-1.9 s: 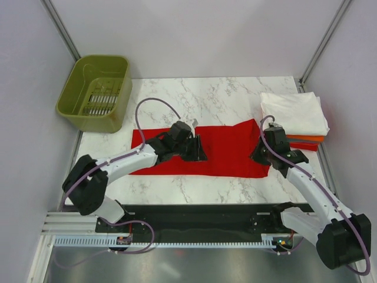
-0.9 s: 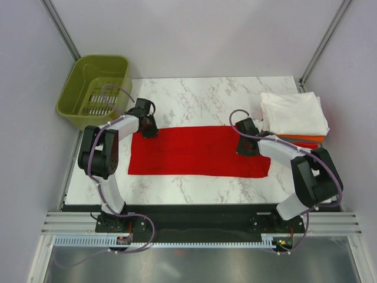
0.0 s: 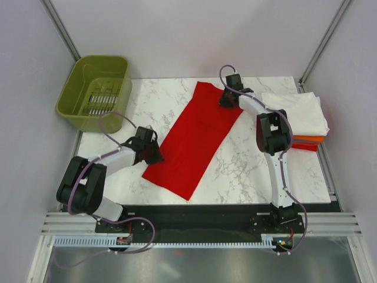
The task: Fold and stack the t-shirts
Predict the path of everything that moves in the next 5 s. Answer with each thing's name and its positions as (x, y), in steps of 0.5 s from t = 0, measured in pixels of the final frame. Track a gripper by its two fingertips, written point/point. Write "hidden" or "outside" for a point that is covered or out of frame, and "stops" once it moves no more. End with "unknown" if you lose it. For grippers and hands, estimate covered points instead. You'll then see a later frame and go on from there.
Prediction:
red t-shirt: (195, 139) (200, 137) (200, 139) (200, 139) (200, 139) (200, 139) (200, 139) (201, 138) (202, 132) (203, 120) (203, 118)
robot's left gripper: (163, 160)/(163, 160) (181, 175)/(181, 175) (183, 164)/(186, 163) (167, 173)/(176, 169) (164, 179)/(173, 176) (165, 184)/(171, 182) (167, 186)/(174, 184) (171, 187)/(171, 187) (177, 159)/(177, 159) (180, 129)/(180, 129) (179, 118)/(179, 118)
robot's right gripper: (221, 106)/(221, 106) (209, 99)/(209, 99) (206, 99)/(211, 101) (215, 126)/(222, 127) (225, 173)/(231, 175) (217, 188)/(223, 188) (220, 193)/(221, 194) (223, 194)/(223, 194) (224, 163)/(224, 163) (230, 133)/(230, 133) (230, 123)/(230, 123)

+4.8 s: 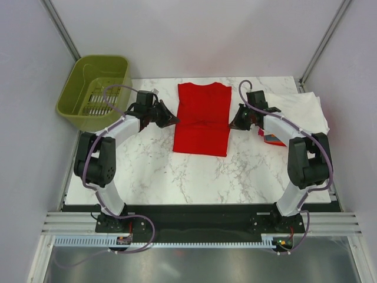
red t-shirt: (203, 119) (203, 117) (203, 117) (203, 117) (203, 118) (203, 118) (203, 125) (204, 130) (205, 130) (205, 126) (204, 124)
robot's left gripper: (179, 121)/(179, 121) (181, 117)/(181, 117) (170, 124)/(181, 115) (169, 140)/(178, 134) (170, 150)/(177, 145) (176, 149)/(176, 149) (176, 154)/(176, 154) (174, 154)/(174, 154) (177, 129)/(177, 129) (181, 106)/(181, 105) (173, 113)/(185, 105)
robot's right gripper: (230, 127)/(230, 127) (230, 122)/(230, 122) (228, 124)/(237, 129) (224, 144)/(230, 147) (224, 151)/(226, 152) (225, 151)/(225, 151) (227, 152)/(227, 152) (234, 149)/(234, 149) (234, 129)/(234, 129) (234, 110)/(234, 110) (229, 106)/(238, 110)

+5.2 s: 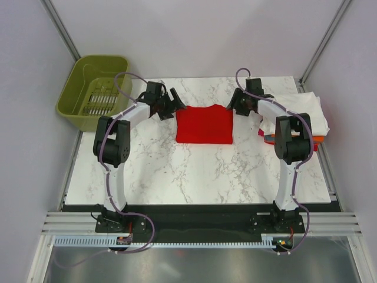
red t-shirt: (204, 124) (204, 124) (206, 123) (206, 124) (229, 94) (283, 91) (301, 108) (300, 110) (296, 111) (293, 112) (293, 112)
robot's left gripper: (174, 116)/(186, 109) (176, 119)/(187, 112) (181, 115)/(185, 113) (184, 114)/(184, 114) (198, 88)/(198, 88) (251, 81)/(251, 81) (270, 98)/(270, 98) (274, 95)/(274, 95) (263, 93)/(268, 91) (242, 85)/(254, 82) (201, 91)/(214, 89)
robot's right gripper: (228, 109)/(237, 113) (227, 111)/(236, 115) (228, 111)/(229, 112) (227, 109)/(227, 109) (256, 75)/(256, 75) (325, 70)/(325, 70) (345, 88)/(345, 88) (342, 93)/(342, 93) (328, 88)/(334, 95) (318, 75)/(328, 84) (290, 99)/(290, 99)

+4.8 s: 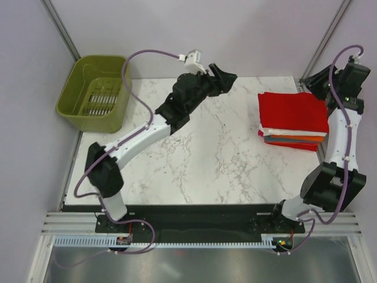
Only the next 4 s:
robot's left gripper: (223, 78)/(236, 76) (183, 106)/(196, 103) (173, 118)/(186, 115) (172, 120)/(185, 117) (162, 122)/(175, 118) (138, 119)/(151, 112) (141, 149)/(154, 144) (148, 166)/(159, 165) (149, 165)/(160, 164)
robot's right gripper: (304, 81)/(308, 85) (274, 106)/(274, 106) (264, 120)/(264, 120) (294, 106)/(294, 106) (300, 112)/(300, 112) (248, 95)/(250, 96) (227, 145)/(242, 145) (235, 154)/(252, 154) (236, 156)/(252, 157)

